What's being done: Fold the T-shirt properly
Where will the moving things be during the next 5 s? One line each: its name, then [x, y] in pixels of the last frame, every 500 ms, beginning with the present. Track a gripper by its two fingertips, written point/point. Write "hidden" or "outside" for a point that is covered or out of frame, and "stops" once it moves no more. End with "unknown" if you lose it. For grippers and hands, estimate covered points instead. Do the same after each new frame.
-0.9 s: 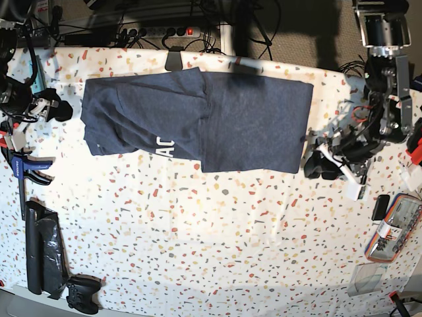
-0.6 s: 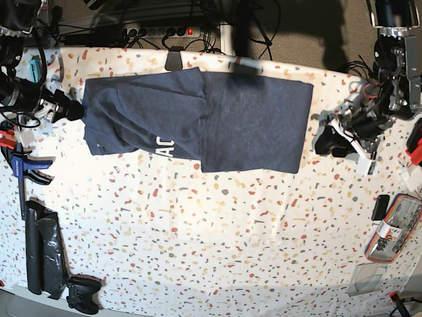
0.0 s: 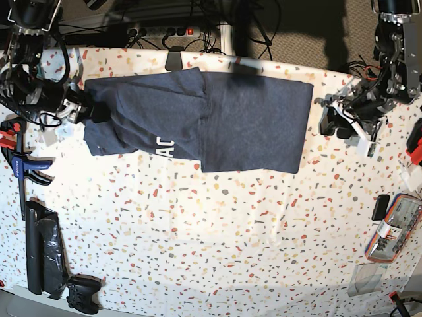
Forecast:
navy T-shirt with white lettering: [201, 120] [194, 121] [171, 122] [204, 122] [226, 121] [240, 116] [240, 119] [230, 129] [221, 139] [212, 153] [228, 160]
robot's left gripper: [336, 134]/[322, 131] [340, 135]/[325, 131] [339, 125]/[325, 121] [339, 123]/[325, 119] [339, 122]/[325, 118] [339, 121]/[324, 117] [318, 107]/[304, 101] [293, 91]/[278, 85] [243, 108]/[228, 99] [255, 134]/[241, 129] [280, 159]/[265, 154]
robot's right gripper: [110, 117]/[100, 117] [114, 121]/[113, 121] [91, 133]/[90, 134] [208, 130]/[206, 132] [279, 130]/[277, 132] [313, 131]/[299, 147] [232, 154]/[231, 155] [203, 169]/[202, 170] [172, 193]/[170, 194] [156, 153]/[155, 154] [175, 133]/[174, 134]

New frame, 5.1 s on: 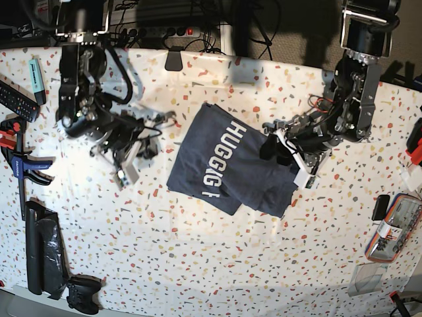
navy T-shirt with white lettering: [231, 162] [229, 160] [229, 159] [232, 156] [248, 140] stops
robot's left gripper: [275, 157]/[261, 152] [273, 156]/[259, 150] [274, 156]/[260, 150] [278, 162]/[264, 155] [278, 168]/[264, 161] [287, 184]/[275, 179] [355, 128]/[354, 128] [368, 40]/[367, 40] outside outside outside
robot's right gripper: [165, 155]/[165, 155] [161, 218]/[161, 218] [192, 200]/[192, 200] [180, 174]/[180, 175] [205, 133]/[205, 133] [180, 153]/[180, 153] [111, 106]/[111, 106] [105, 26]/[105, 26] outside outside outside

